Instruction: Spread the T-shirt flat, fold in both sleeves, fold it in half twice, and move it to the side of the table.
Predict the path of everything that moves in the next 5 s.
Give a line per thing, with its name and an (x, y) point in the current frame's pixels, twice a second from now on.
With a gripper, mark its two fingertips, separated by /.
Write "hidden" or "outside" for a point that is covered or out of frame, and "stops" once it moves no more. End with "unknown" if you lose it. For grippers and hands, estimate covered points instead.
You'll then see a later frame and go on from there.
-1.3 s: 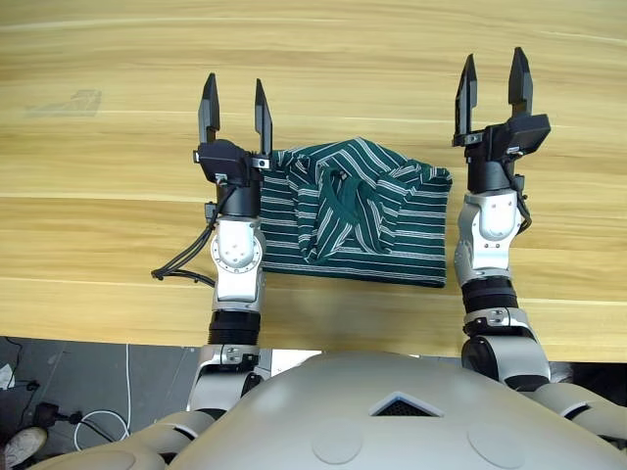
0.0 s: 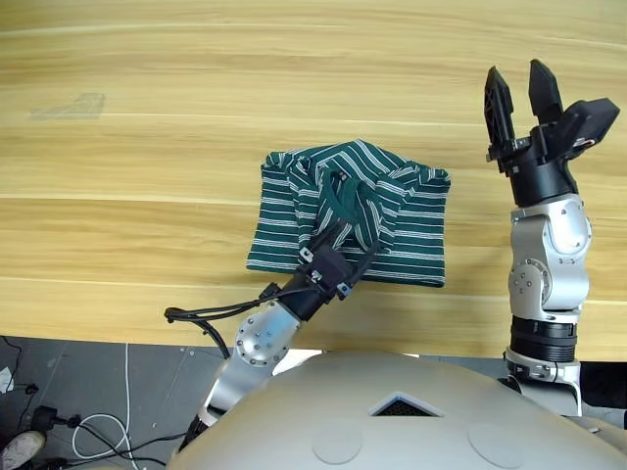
left gripper: (340, 219)/(379, 242) (338, 219)/(370, 241) (336, 219)/(362, 240) (334, 220)/(353, 238) (332, 223)/(344, 232) (328, 219)/(335, 223) (320, 202)/(328, 208) (313, 186)/(320, 193) (310, 179)/(317, 187) stops
right gripper: (493, 66)/(534, 59) (494, 64)/(535, 58) (495, 63)/(537, 57) (496, 61)/(538, 56) (498, 60)/(540, 55) (483, 81)/(521, 74) (441, 133)/(472, 122) (399, 185)/(423, 170) (380, 208)/(399, 194) (377, 211)/(390, 202) (374, 214)/(382, 210)

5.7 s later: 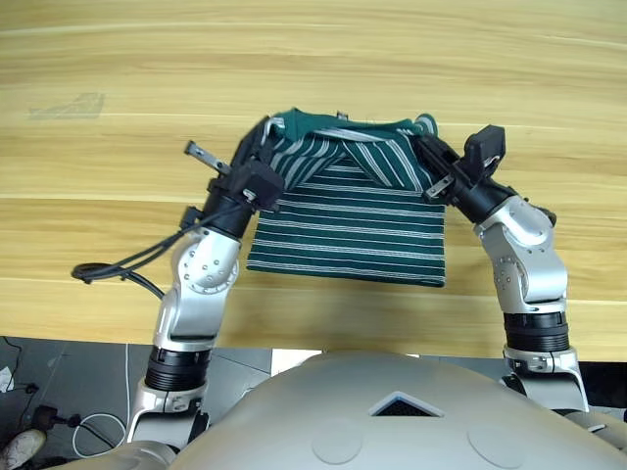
green striped T-shirt: (348, 198) (353, 116) (358, 69) (351, 80) (339, 133) (334, 156) (338, 157) (356, 161) (369, 173) (375, 173) (376, 171)
left gripper: (266, 117)/(275, 123) (237, 0)/(247, 0) (315, 6)/(319, 13) (339, 106)/(339, 115) (314, 211)/(313, 226) (287, 189)/(290, 220) (263, 110)/(277, 149) (295, 164)/(300, 195) (277, 174)/(284, 203) (247, 158)/(257, 188) (286, 155)/(296, 186)
right gripper: (410, 140)/(417, 135) (477, 0)/(485, 0) (437, 19)/(442, 13) (416, 98)/(419, 90) (406, 215)/(406, 200) (409, 230)/(410, 205) (414, 165)/(425, 140) (430, 172)/(438, 148) (440, 202)/(445, 176) (471, 175)/(479, 147) (478, 113)/(492, 87)

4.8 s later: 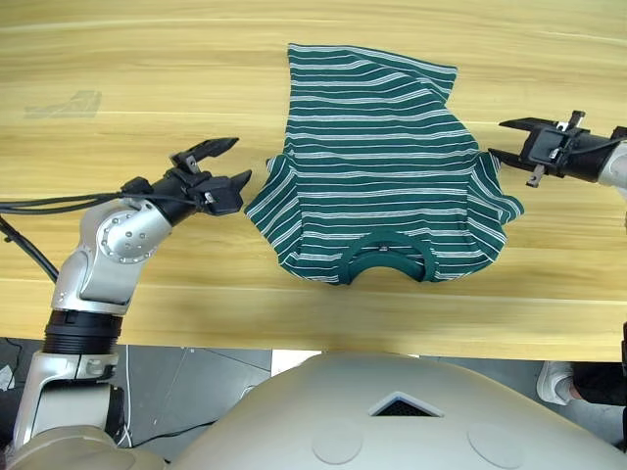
green striped T-shirt: (376, 171) (376, 171) (366, 184) (358, 194) (362, 192) (377, 186) (381, 185) (377, 182) (366, 181) (344, 185) (343, 186)
left gripper: (239, 138)/(252, 171) (358, 181)/(363, 209) (345, 195)/(348, 223) (334, 207)/(336, 235) (332, 210)/(330, 239) (333, 218)/(332, 246) (332, 132)/(341, 178) (338, 106)/(347, 143) (335, 111)/(342, 138) (312, 128)/(324, 158) (192, 46)/(234, 80)
right gripper: (488, 150)/(499, 123) (464, 59)/(483, 32) (458, 70)/(476, 44) (444, 85)/(460, 60) (426, 108)/(440, 84) (426, 83)/(442, 58) (509, 15)/(551, 10) (516, 0)/(569, 0) (505, 0)/(560, 0) (502, 0)/(556, 0) (505, 0)/(563, 0)

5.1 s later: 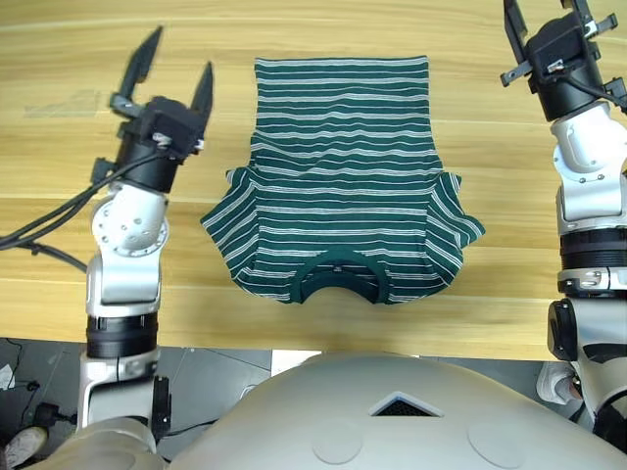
left gripper: (162, 25)/(211, 61) (175, 218)/(175, 231) (186, 219)/(186, 230) (196, 220)/(198, 230) (207, 221)/(209, 229) (193, 214)/(197, 219) (216, 184)/(220, 189) (284, 181)/(289, 185) (298, 197)/(311, 210) (257, 174)/(285, 196) (163, 139)/(203, 154)
right gripper: (506, 0)/(565, 0) (585, 0)/(625, 0) (581, 0)/(625, 0) (577, 0)/(625, 0) (573, 0)/(625, 0) (569, 0)/(622, 0) (562, 0)/(612, 0) (562, 0)/(612, 0) (558, 17)/(601, 3) (544, 92)/(571, 77) (498, 207)/(507, 202)

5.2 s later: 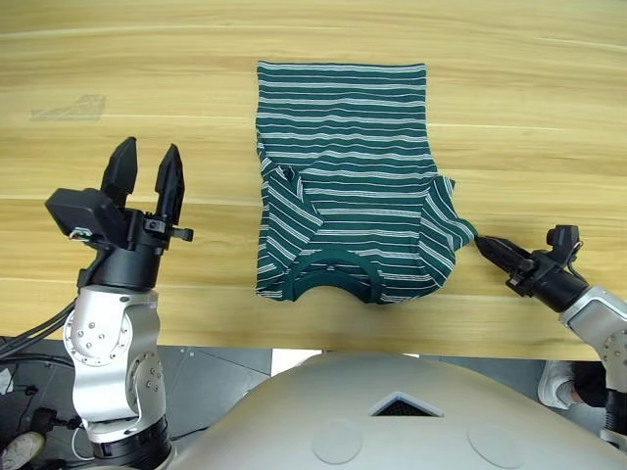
left gripper: (133, 137)/(174, 144) (152, 149)/(189, 155) (163, 154)/(199, 161) (173, 158)/(208, 165) (176, 157)/(211, 165) (185, 158)/(220, 166) (196, 163)/(229, 172) (205, 166)/(238, 176) (217, 169)/(249, 179) (184, 154)/(219, 170) (215, 224)/(226, 245)
right gripper: (475, 241)/(480, 236) (462, 240)/(473, 236) (461, 239)/(469, 234) (461, 235)/(466, 230) (466, 219)/(470, 212) (447, 211)/(452, 205) (421, 223)/(426, 217) (410, 237)/(415, 230) (404, 248)/(409, 238) (443, 206)/(464, 179) (478, 239)/(484, 211)

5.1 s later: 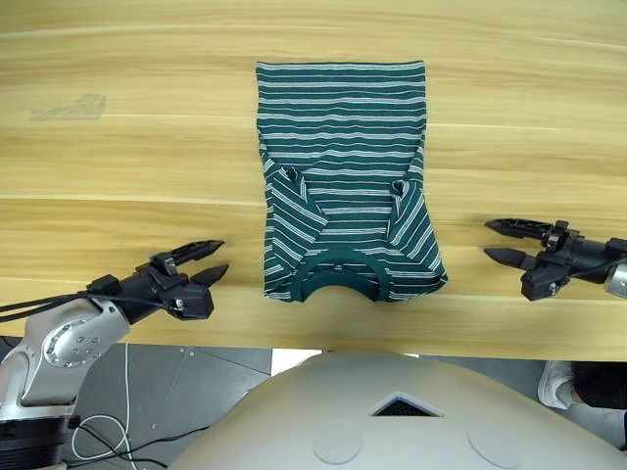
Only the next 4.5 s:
green striped T-shirt: (346, 179) (346, 179) (346, 179) (346, 179) (340, 186) (334, 192) (328, 199) (314, 209) (310, 174) (308, 166)
left gripper: (224, 242)/(229, 264) (271, 259)/(269, 279) (279, 260)/(275, 277) (287, 261)/(281, 274) (275, 266)/(270, 277) (263, 271)/(260, 281) (251, 275)/(249, 284) (213, 264)/(212, 275) (231, 144)/(230, 155) (233, 128)/(232, 138)
right gripper: (484, 250)/(485, 223) (457, 267)/(454, 249) (447, 268)/(442, 251) (438, 269)/(431, 253) (435, 272)/(430, 258) (433, 274)/(428, 264) (430, 277)/(427, 269) (455, 232)/(443, 222) (412, 132)/(409, 122) (385, 102)/(385, 93)

